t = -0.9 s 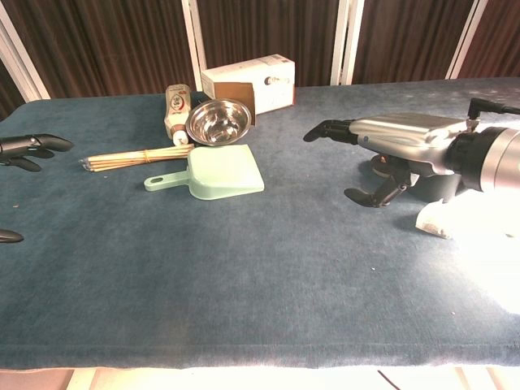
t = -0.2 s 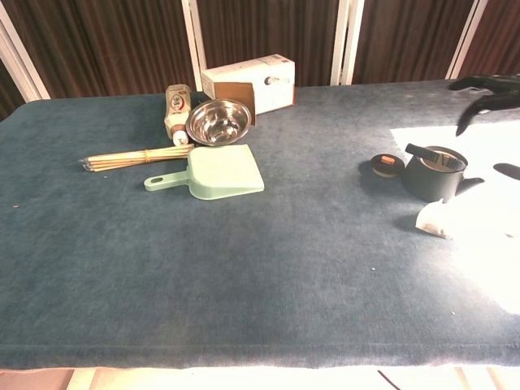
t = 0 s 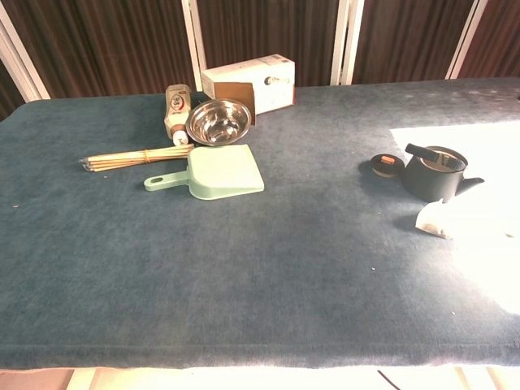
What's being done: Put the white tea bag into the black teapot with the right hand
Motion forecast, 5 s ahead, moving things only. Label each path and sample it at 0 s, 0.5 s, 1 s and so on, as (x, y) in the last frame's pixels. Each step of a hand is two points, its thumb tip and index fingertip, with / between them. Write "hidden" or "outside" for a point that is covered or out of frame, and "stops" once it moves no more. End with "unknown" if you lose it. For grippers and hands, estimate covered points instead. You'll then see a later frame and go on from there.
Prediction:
white tea bag: (434, 220) (434, 220) (434, 220) (434, 220) (434, 220) (434, 220) (465, 209) (454, 155) (451, 114) (452, 128) (451, 150)
right robot hand: outside outside (513, 247)/(518, 227) (515, 243)/(515, 231) (516, 237)/(514, 230) (516, 232)/(515, 226) outside outside outside outside (493, 62)/(496, 56)

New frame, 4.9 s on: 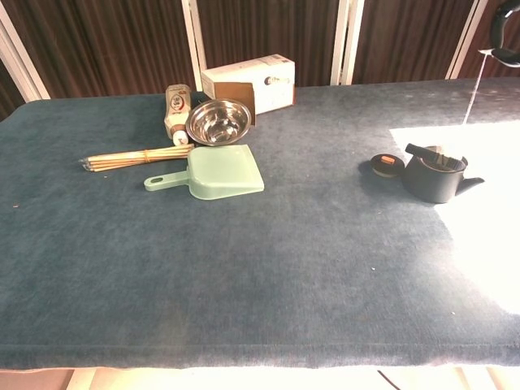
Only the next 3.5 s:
white tea bag: (453, 148) (445, 160) (445, 160) (445, 160) (442, 163) stops
right robot hand: (493, 53)/(496, 47) (492, 97)/(494, 91) (518, 126)/(505, 105) (507, 123)/(467, 136) (488, 143)/(455, 148) (482, 149)/(453, 145) (518, 106)/(485, 93) outside

